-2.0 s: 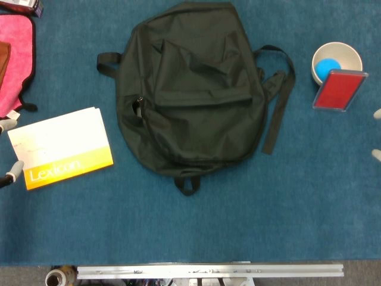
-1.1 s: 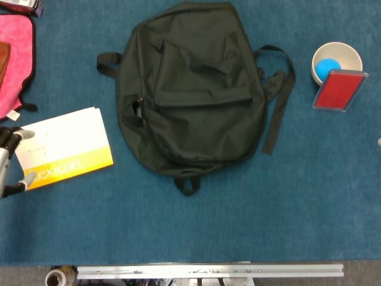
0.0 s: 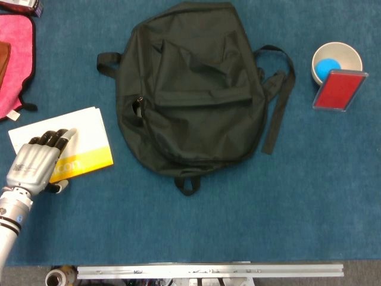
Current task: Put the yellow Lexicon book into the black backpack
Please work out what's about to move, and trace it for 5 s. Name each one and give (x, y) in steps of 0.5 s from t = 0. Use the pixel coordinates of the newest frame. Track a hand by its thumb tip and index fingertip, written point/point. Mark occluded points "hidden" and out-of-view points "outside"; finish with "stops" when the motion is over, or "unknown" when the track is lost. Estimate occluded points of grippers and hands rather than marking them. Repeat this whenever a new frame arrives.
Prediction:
yellow and white Lexicon book: (61, 148) (63, 147) (64, 147) (60, 139) (50, 123) (45, 120) (42, 114) (40, 112) (42, 109) (50, 117) (65, 126)
left robot hand: (66, 182)/(74, 130) (70, 181)/(79, 130) (74, 179)/(82, 128) (71, 168)/(75, 124) (57, 147)/(62, 122) (51, 147)/(52, 130) (48, 136)/(45, 130) (47, 133)/(45, 122) (45, 123)/(44, 115) (45, 124)/(46, 115) (52, 137)/(55, 124)

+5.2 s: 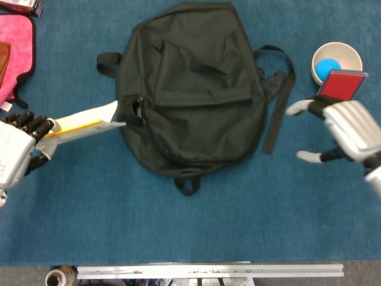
yellow and white Lexicon book: (70, 129) (71, 134) (67, 136) (66, 136) (67, 135) (83, 136) (117, 137) (148, 138) (160, 131) (173, 128) (183, 124)
left robot hand: (54, 142)/(58, 127) (56, 146)/(60, 135) (53, 149)/(57, 138) (50, 149)/(54, 137) (50, 147)/(55, 135) (65, 149)/(70, 137) (97, 149)/(103, 140) (127, 148)/(134, 139) (140, 142)/(147, 132) (154, 139)/(162, 129) (164, 135)/(171, 126)
right robot hand: (298, 154)/(288, 111) (242, 165)/(221, 120) (215, 168)/(189, 122) (208, 147)/(188, 114) (207, 114)/(196, 102) (201, 94)/(192, 80) (187, 76)/(178, 61) (180, 67)/(171, 52) (180, 60)/(172, 44) (180, 55)/(172, 39) (178, 55)/(170, 39)

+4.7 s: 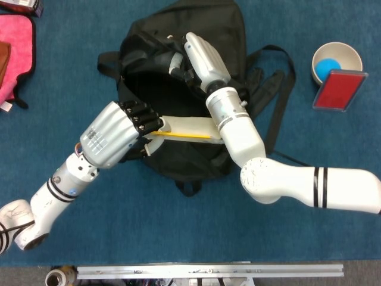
yellow and white Lexicon book: (179, 128) (185, 122) (187, 124) (196, 123) (201, 121) (187, 113) (182, 121) (178, 123) (180, 114) (182, 103) (186, 107)
left robot hand: (160, 139)/(168, 129) (166, 134)/(173, 124) (168, 136)/(174, 127) (176, 131)/(182, 122) (181, 124)/(187, 116) (174, 124)/(178, 115) (176, 135)/(181, 126) (176, 138)/(182, 128) (180, 132)/(186, 122) (182, 120)/(187, 109) (187, 124)/(195, 115)

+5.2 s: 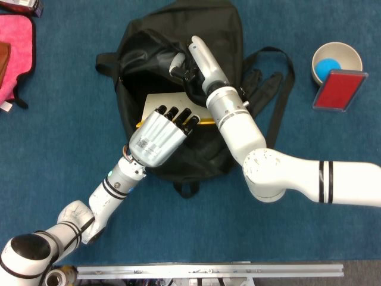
left robot hand: (190, 127)/(198, 119) (188, 132)/(196, 124) (192, 136)/(202, 127) (191, 131)/(200, 123) (192, 127)/(201, 120) (186, 127)/(196, 116) (174, 131)/(183, 118) (144, 137)/(154, 120) (105, 145)/(114, 116) (88, 141)/(91, 111) (85, 139)/(88, 108)
right robot hand: (181, 55)/(176, 42) (185, 55)/(180, 43) (186, 57)/(181, 44) (187, 55)/(182, 44) (188, 55)/(183, 44) (190, 55)/(184, 44) (192, 55)/(185, 45) (196, 59)/(189, 51) (195, 77)/(188, 65) (174, 122)/(170, 88) (177, 136)/(166, 91)

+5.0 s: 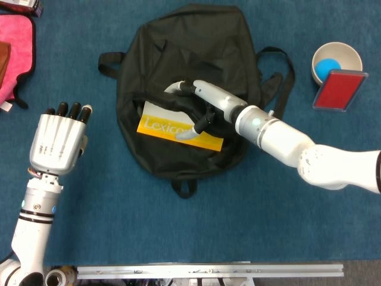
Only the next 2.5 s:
left robot hand: (85, 139)/(88, 108) (83, 139)/(86, 108) (79, 135)/(82, 105) (60, 133)/(62, 102) (26, 142)/(24, 111) (7, 151)/(2, 123)
right robot hand: (177, 136)/(166, 91) (179, 149)/(163, 91) (199, 132)/(183, 69) (305, 94)/(307, 28) outside outside

